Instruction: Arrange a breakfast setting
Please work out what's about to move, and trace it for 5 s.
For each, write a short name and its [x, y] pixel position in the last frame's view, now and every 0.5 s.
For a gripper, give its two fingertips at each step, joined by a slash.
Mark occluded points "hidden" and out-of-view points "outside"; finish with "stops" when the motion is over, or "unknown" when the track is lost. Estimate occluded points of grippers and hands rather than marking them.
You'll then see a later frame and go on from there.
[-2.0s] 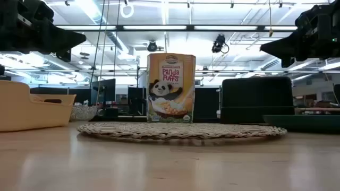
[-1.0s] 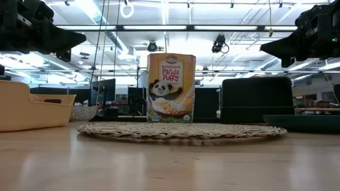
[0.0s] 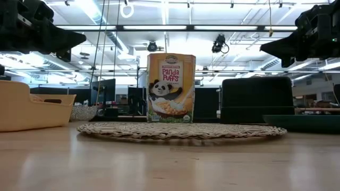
black-and-white patterned bowl: [82, 113] [82, 113] [82, 113] [82, 113] [82, 113] [82, 113] [81, 113] [78, 112] [84, 111] [113, 97] [159, 85]
robot's left gripper: [85, 39]/[85, 39] [85, 20]/[85, 19] [107, 52]/[108, 52] [88, 89]/[97, 89] [84, 98]/[93, 99] [83, 105]/[90, 107] [83, 110]/[89, 112] [84, 111]/[85, 112] [93, 109]/[93, 109] [117, 91]/[117, 91] [161, 80]/[160, 80]

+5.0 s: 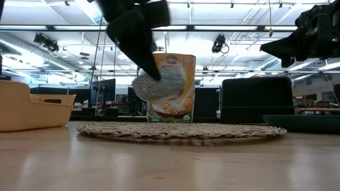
black-and-white patterned bowl: [159, 85] [172, 105] [176, 110] stops
Panda Puffs cereal box: [171, 88] [171, 88] [171, 88] [171, 88] [171, 88] [171, 88] [171, 88] [171, 88] [172, 88] [178, 68] [184, 43]
robot's left gripper: [161, 80]/[160, 80] [172, 108]/[172, 108] [175, 105]/[174, 106] [174, 85]/[173, 85] [181, 24]/[180, 21] [173, 28]/[173, 26] [170, 41]/[170, 40] [166, 45]/[167, 43] [149, 43]/[152, 39] [141, 46]/[144, 43] [140, 45]/[144, 39]
robot's right gripper: [260, 48]/[260, 49] [260, 48]/[260, 49] [260, 48]/[260, 49] [260, 48]/[260, 49] [262, 31]/[261, 32] [231, 32]/[232, 33] [189, 36]/[193, 38] [183, 52]/[185, 52] [181, 62]/[181, 62] [185, 48]/[185, 48] [201, 10]/[201, 10]

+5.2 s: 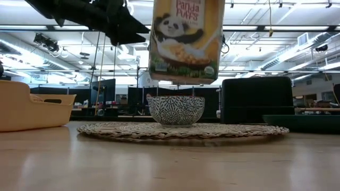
Panda Puffs cereal box: [186, 32] [190, 27] [191, 24] [190, 23] [188, 22] [186, 21] [179, 12] [164, 2] [160, 1] [158, 1] [154, 1]
robot's left gripper: [146, 39]/[150, 31] [155, 27]/[152, 14] [155, 24]/[154, 12] [162, 22]/[161, 11] [169, 26]/[170, 16] [175, 14]/[176, 11] [171, 2]/[171, 2] outside outside outside outside
robot's right gripper: outside outside outside outside outside outside outside outside outside/[204, 6] outside outside

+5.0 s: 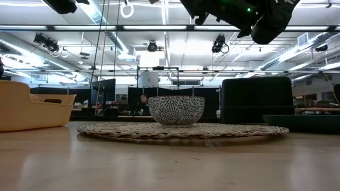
Panda Puffs cereal box: [154, 1] [160, 1] [165, 2] [178, 2] [200, 2] [220, 4] [237, 13] [244, 25] [241, 35] [239, 38] [233, 44]
robot's left gripper: outside outside outside outside outside [153, 11]/outside [165, 35]/[160, 24] [165, 47]/[163, 38] [164, 67]/[163, 61] [164, 67]/[163, 62] [161, 71]/[159, 66]
robot's right gripper: outside outside outside outside outside outside outside/[268, 13] [279, 22]/[268, 33] [274, 35]/[264, 44] [274, 36]/[264, 44] [268, 34]/[258, 40]

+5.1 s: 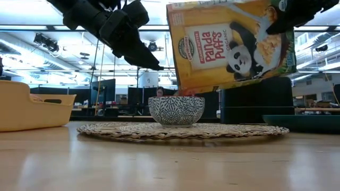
Panda Puffs cereal box: [232, 45] [231, 46] [231, 47] [230, 48] [224, 49] [222, 49] [233, 44] [234, 43] [229, 44] [223, 44] [229, 44]
robot's left gripper: [160, 70]/[158, 65] [156, 71]/[154, 66] [156, 71]/[154, 66] [156, 71]/[154, 66] [157, 70]/[155, 64] [156, 65]/[154, 59] [156, 65]/[154, 59] [157, 63]/[156, 57] [157, 63]/[156, 57] [155, 52]/[153, 43] [155, 52]/[153, 44]
robot's right gripper: [266, 33]/[256, 39] [267, 34]/[257, 40] [265, 30]/[255, 37] [265, 34]/[255, 39] [256, 40]/[247, 44] [257, 35]/[248, 40] [268, 31]/[258, 37] [266, 26]/[255, 32] [262, 24]/[254, 30] [254, 27]/[247, 32] [263, 29]/[255, 35]

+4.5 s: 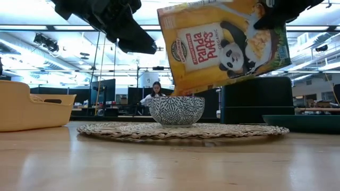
Panda Puffs cereal box: [223, 44] [229, 44] [234, 44] [238, 45] [238, 47] [233, 39] [231, 29] [233, 24] [239, 16] [259, 6] [254, 3]
robot's left gripper: [155, 52]/[153, 43] [155, 52]/[153, 44] [156, 50]/[154, 41] [157, 48]/[156, 39] [160, 44]/[158, 34] [156, 27]/[153, 15] [156, 0]/outside outside outside [146, 1]/outside [171, 5]/outside
robot's right gripper: [254, 27]/[247, 32] [263, 29]/[255, 35] [261, 30]/[254, 35] [273, 23]/[264, 30] [267, 29]/[260, 34] [268, 20]/[259, 27] [262, 15]/[253, 22] [265, 20]/[257, 27] [272, 13]/[264, 21] outside outside

